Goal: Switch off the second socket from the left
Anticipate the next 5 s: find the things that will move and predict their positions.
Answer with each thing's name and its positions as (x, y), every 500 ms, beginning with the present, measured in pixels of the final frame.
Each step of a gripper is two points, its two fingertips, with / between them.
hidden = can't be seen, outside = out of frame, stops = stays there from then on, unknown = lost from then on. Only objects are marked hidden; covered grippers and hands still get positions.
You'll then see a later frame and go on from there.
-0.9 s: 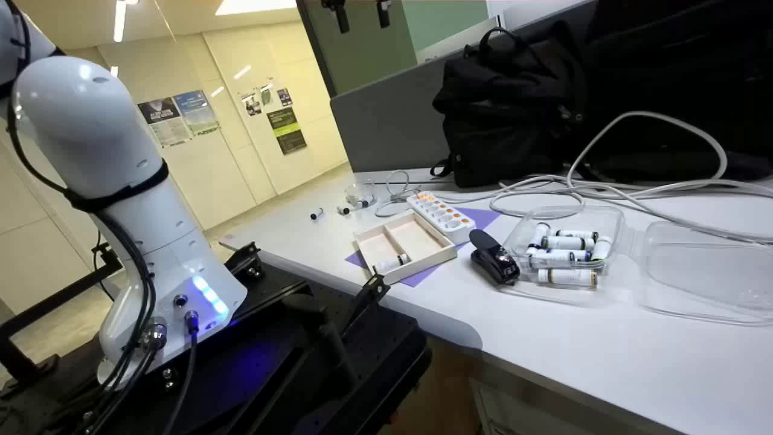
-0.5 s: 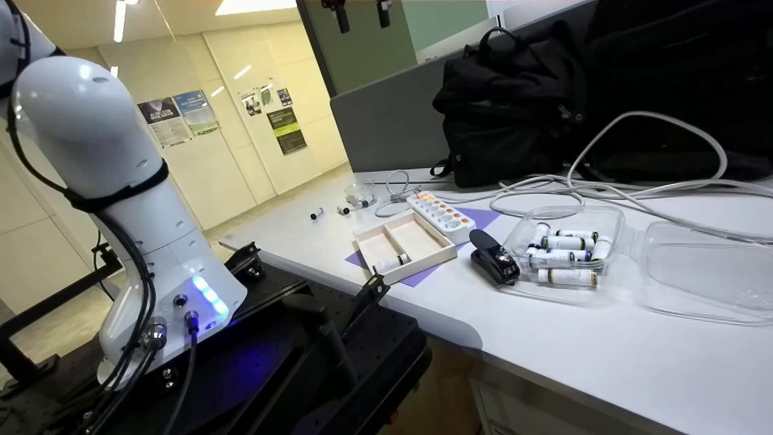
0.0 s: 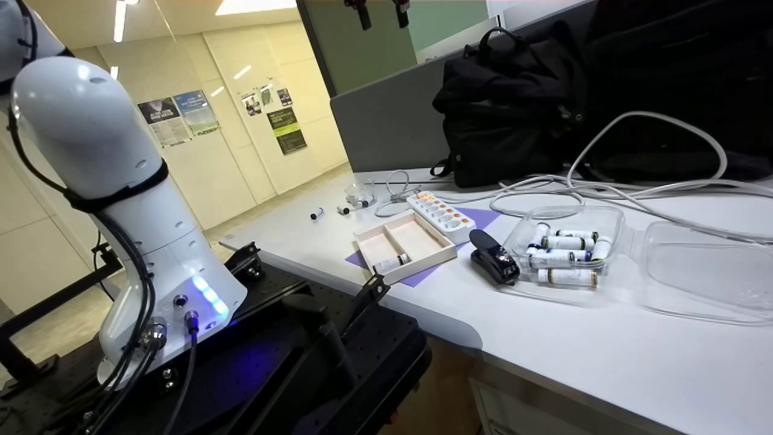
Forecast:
gripper: (404, 25)/(370, 28) (438, 93)/(413, 92) (441, 126)/(418, 123) (441, 124)/(418, 122) (439, 134)/(417, 132) (440, 166)/(431, 164) (442, 184)/(442, 184) (441, 193)/(441, 193) (433, 199)/(433, 199) stops

